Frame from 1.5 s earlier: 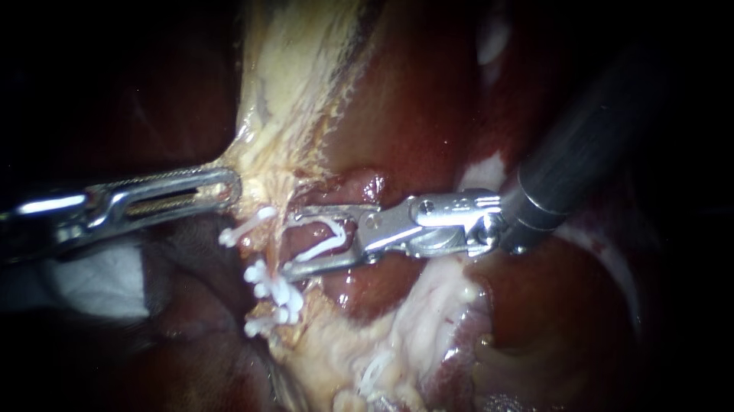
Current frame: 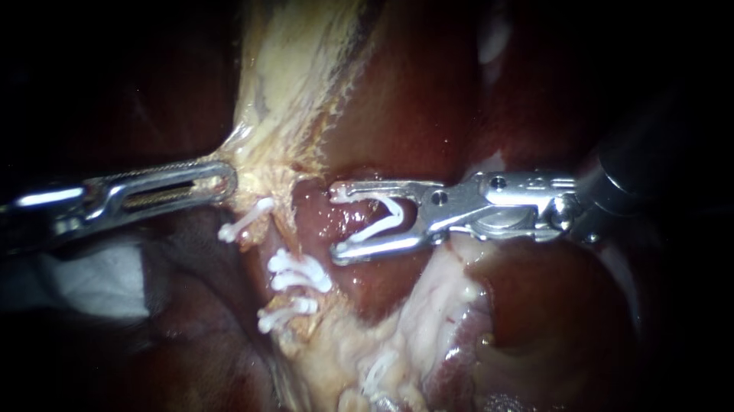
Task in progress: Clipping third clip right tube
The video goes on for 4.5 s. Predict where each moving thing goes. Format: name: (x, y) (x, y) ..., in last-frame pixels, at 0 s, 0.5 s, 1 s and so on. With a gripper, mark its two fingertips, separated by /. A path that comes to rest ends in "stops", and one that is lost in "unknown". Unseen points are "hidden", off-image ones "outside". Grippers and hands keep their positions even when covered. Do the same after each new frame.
white surgical clip: (373, 219) (353, 230) (333, 241) (317, 263) (306, 272) (300, 282) (297, 268) (298, 241) (296, 228) (289, 212)
right gripper: (331, 190)/(334, 254) (316, 203)/(314, 264) (301, 217)/(295, 275) (287, 238)/(279, 298) (276, 248)/(270, 310) (266, 261)/(260, 323) (257, 252)/(256, 308) (255, 228)/(256, 276) (253, 218)/(251, 260) (249, 211)/(245, 229)

